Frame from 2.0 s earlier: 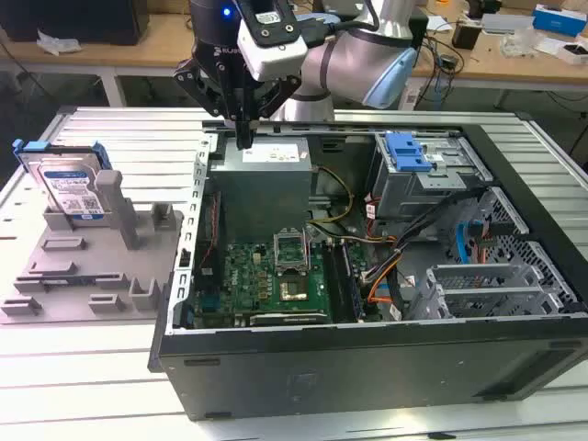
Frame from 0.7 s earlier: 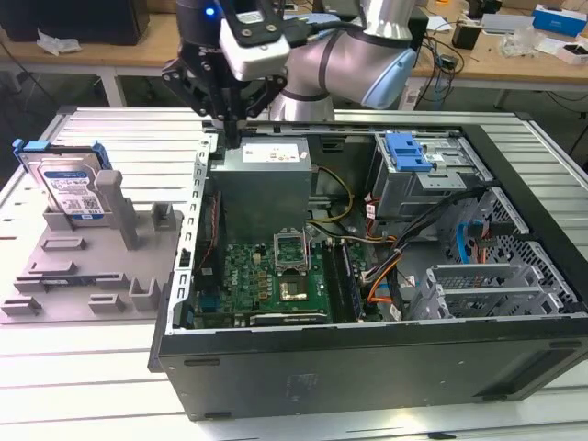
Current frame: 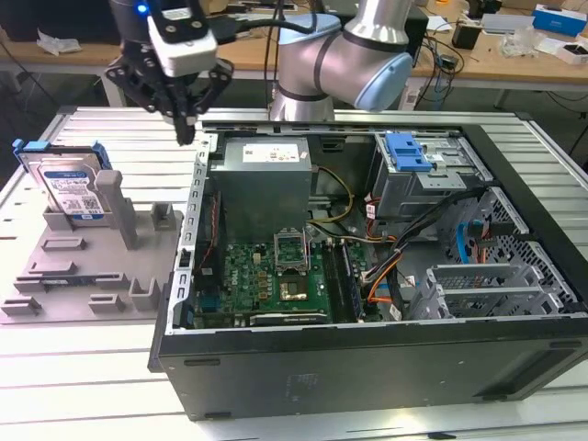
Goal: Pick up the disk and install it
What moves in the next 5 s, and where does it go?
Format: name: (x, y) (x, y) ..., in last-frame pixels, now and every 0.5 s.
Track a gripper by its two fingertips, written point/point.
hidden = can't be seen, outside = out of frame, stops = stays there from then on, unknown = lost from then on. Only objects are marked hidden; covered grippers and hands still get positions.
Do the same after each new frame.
gripper: (188, 142)/(188, 142) (163, 140)/(163, 140) (140, 137)/(140, 137) (121, 136)/(120, 136) (100, 133)/(99, 133) (84, 131)/(83, 131) (69, 129)/(69, 129) stops

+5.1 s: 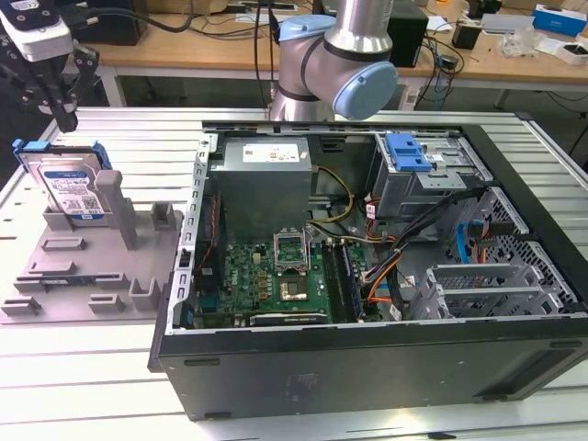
gripper: (68, 130)/(67, 130) (72, 130)/(63, 132) (80, 129)/(53, 135) (82, 127)/(50, 136) (81, 127)/(50, 138) (79, 126)/(50, 139) (77, 126)/(50, 141) (75, 127)/(51, 142) (74, 128)/(53, 144) stops

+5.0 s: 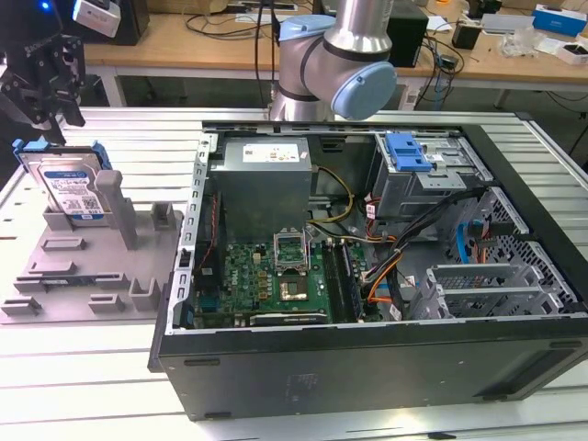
gripper: (74, 127)/(56, 144) (75, 127)/(57, 143) (77, 127)/(61, 144) (77, 126)/(63, 142) (73, 125)/(59, 142) (71, 127)/(61, 143) (54, 129)/(42, 146) (48, 130)/(36, 147) (44, 132)/(32, 149) (42, 135)/(30, 152) (43, 137)/(31, 154)

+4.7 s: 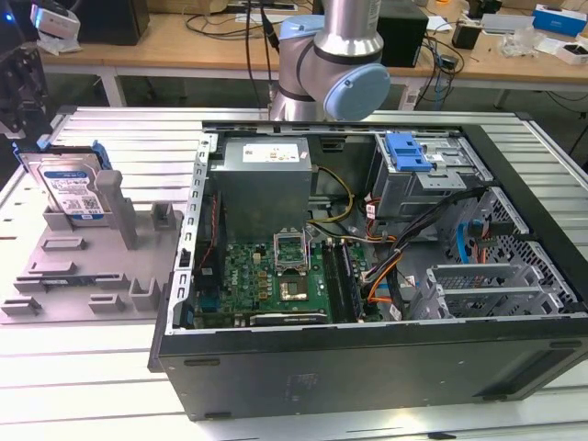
gripper: (42, 136)/(30, 153) (43, 139)/(32, 156) (44, 141)/(32, 158) (45, 144)/(33, 161) (46, 147)/(35, 163) (47, 148)/(36, 165) (48, 150)/(37, 167) (48, 152)/(37, 169) stops

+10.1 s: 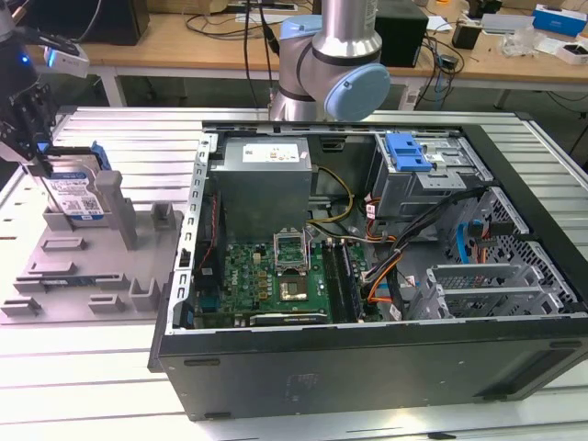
hard disk in blue caddy: (70, 186) (66, 177) (63, 169) (59, 161) (54, 148) (48, 135) (39, 116) (30, 95) (23, 78) (19, 70) (23, 70)
gripper: (50, 165)/(42, 176) (48, 163)/(41, 174) (45, 157)/(37, 168) (38, 143)/(30, 155) (30, 128)/(21, 139) (18, 106)/(9, 118) (6, 83)/outside outside outside outside outside

